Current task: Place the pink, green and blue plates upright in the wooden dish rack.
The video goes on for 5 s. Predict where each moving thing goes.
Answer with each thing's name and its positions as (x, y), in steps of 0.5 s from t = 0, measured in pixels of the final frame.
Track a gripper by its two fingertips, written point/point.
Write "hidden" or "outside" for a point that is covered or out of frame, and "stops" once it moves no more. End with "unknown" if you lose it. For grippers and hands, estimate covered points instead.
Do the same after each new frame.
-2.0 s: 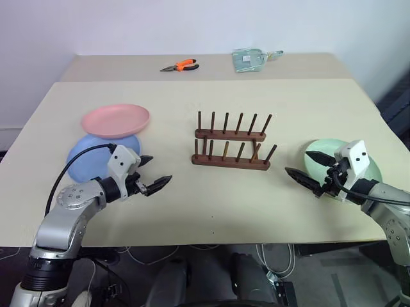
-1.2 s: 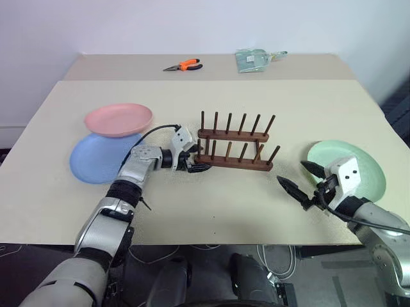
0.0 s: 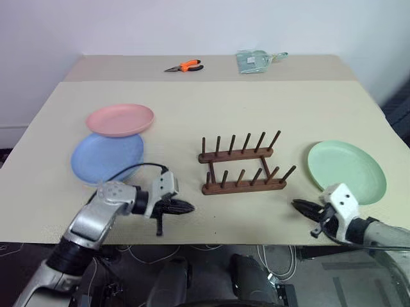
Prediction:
wooden dish rack: (244, 166) (240, 147) (235, 136) stops
pink plate: (119, 120) (119, 120) (119, 120) (118, 120) (116, 120) (177, 78) (238, 70) (249, 67) (276, 52) (273, 81) (271, 113)
left gripper: (193, 207)/(195, 209) (210, 173)/(213, 175) (183, 148)/(190, 151) (116, 108)/(140, 112) (102, 125)/(110, 130) (143, 92)/(146, 96) (192, 78)/(194, 80) (179, 59)/(185, 60) (180, 146)/(193, 159) (203, 161)/(213, 177) (206, 158)/(216, 173)
right gripper: (293, 200)/(291, 203) (268, 168)/(266, 169) (264, 159)/(258, 166) (259, 156)/(240, 177) (251, 150)/(234, 172) (250, 118)/(232, 150) (231, 104)/(225, 129) (234, 111)/(236, 116) (280, 65)/(277, 68) (279, 75)/(277, 77) (284, 76)/(283, 81)

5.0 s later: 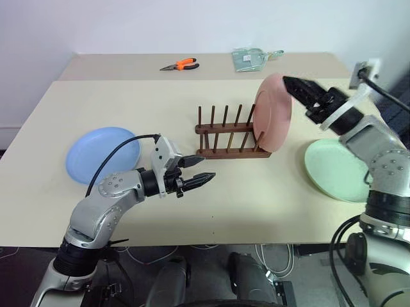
green plate: (343, 171) (343, 171) (352, 162) (378, 26) (256, 37) (240, 90) (240, 114) stops
blue plate: (104, 156) (104, 156) (104, 156) (104, 156) (104, 156) (104, 156) (104, 156) (104, 156) (110, 152) (172, 72) (176, 74)
left gripper: (206, 158)/(216, 173) (218, 162)/(227, 181) (218, 166)/(227, 184) (201, 153)/(210, 169) (193, 150)/(204, 166) (196, 150)/(207, 166) (179, 138)/(197, 161) (56, 152)/(67, 155) (83, 165)/(87, 169) (133, 64)/(135, 68) (129, 61)/(143, 56)
right gripper: (284, 76)/(283, 81) (327, 150)/(302, 168) (322, 162)/(318, 169) (366, 32)/(362, 35) (277, 0)/(272, 2) (244, 61)/(240, 62) (265, 55)/(238, 56) (215, 70)/(193, 111) (206, 83)/(189, 125) (181, 104)/(177, 145) (173, 118)/(175, 123)

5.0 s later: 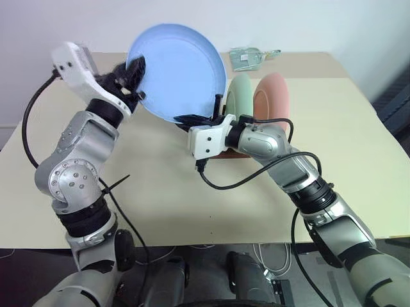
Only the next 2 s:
blue plate: (176, 74) (192, 56) (201, 82) (207, 99) (212, 113)
left gripper: (129, 61)/(143, 56) (134, 121)/(153, 126) (154, 148)/(171, 158) (162, 154)/(178, 166) (165, 159)/(179, 170)
right gripper: (173, 118)/(175, 123) (190, 67)/(185, 70) (209, 59)/(198, 66) (231, 43)/(213, 58) (299, 51)/(274, 71)

